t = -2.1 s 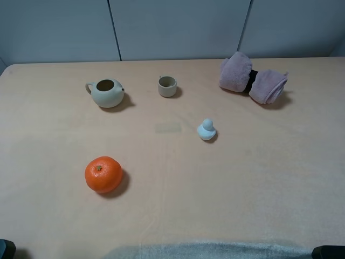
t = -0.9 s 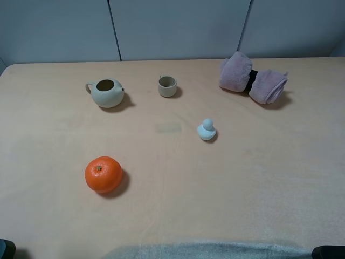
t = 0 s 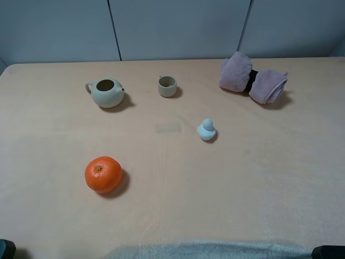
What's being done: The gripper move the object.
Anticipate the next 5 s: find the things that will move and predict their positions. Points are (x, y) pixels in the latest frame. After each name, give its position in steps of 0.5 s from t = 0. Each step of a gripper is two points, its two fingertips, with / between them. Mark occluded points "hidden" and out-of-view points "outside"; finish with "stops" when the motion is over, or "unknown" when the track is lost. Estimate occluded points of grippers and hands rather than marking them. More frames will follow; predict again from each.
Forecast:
black robot gripper: outside outside (320, 44)/(337, 31) (298, 51)/(316, 38) (279, 58)/(297, 45) (269, 65)/(285, 51) (258, 72)/(274, 57) (247, 79)/(262, 64) (241, 87)/(257, 73) (240, 92)/(256, 78) (242, 91)/(255, 79)

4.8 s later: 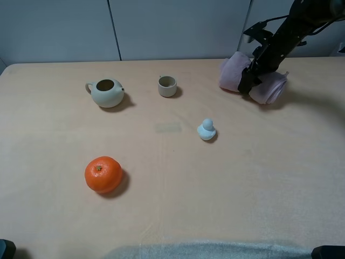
rolled purple towel with black band: (253, 79) (252, 80) (255, 76) (262, 65) (256, 57) (242, 54) (214, 59) (180, 53) (140, 48) (106, 52) (78, 57)
black robot gripper: (241, 92)/(256, 78) (243, 90)/(254, 79) (246, 85)/(256, 75) (252, 75)/(263, 65) (246, 68)/(257, 58) (231, 66)/(243, 55) (204, 72)/(216, 60) (171, 66)/(183, 53) (131, 62)/(144, 49) (97, 67)/(111, 53) (70, 72)/(85, 57)

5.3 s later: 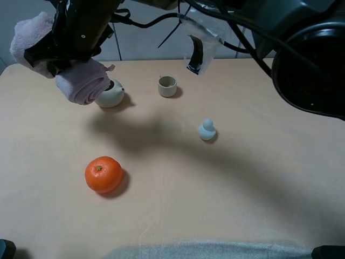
rolled purple towel with black band: (60, 60) (58, 76) (59, 93) (68, 110) (68, 110) stops
black robot gripper: (52, 74)/(68, 59) (50, 89)/(66, 76) (51, 105)/(67, 92) (60, 120)/(75, 108) (60, 120)/(75, 108) (55, 127)/(85, 104) (53, 125)/(89, 99) (49, 103)/(89, 84) (71, 75)/(110, 59) (93, 48)/(133, 33) (132, 38)/(172, 21)

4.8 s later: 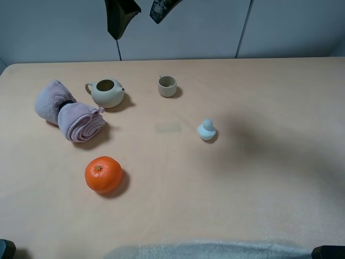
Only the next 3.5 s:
black robot gripper: (116, 38)/(156, 22) (171, 39)/(213, 20) (251, 50)/(302, 16) outside outside outside outside outside

